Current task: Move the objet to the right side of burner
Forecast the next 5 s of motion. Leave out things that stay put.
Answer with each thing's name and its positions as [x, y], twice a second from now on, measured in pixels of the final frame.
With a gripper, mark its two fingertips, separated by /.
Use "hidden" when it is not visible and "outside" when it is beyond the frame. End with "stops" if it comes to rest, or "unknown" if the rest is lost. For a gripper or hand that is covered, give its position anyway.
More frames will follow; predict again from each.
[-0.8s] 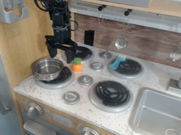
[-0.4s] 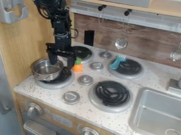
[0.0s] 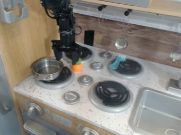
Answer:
orange toy carrot with green top: [77, 65] [79, 65] [80, 65] [81, 65] [82, 65] [82, 65] [82, 65] [83, 66] [83, 68] [92, 72] [101, 84]
black robot gripper: [58, 60]/[74, 65] [65, 64]/[77, 68] [71, 69]/[80, 71] [76, 67]/[83, 69] [81, 61]/[87, 62] [79, 58]/[90, 60] [77, 59]/[91, 63] [78, 63]/[90, 67] [78, 67]/[89, 71] [86, 70]/[97, 74] [95, 82]/[107, 88]

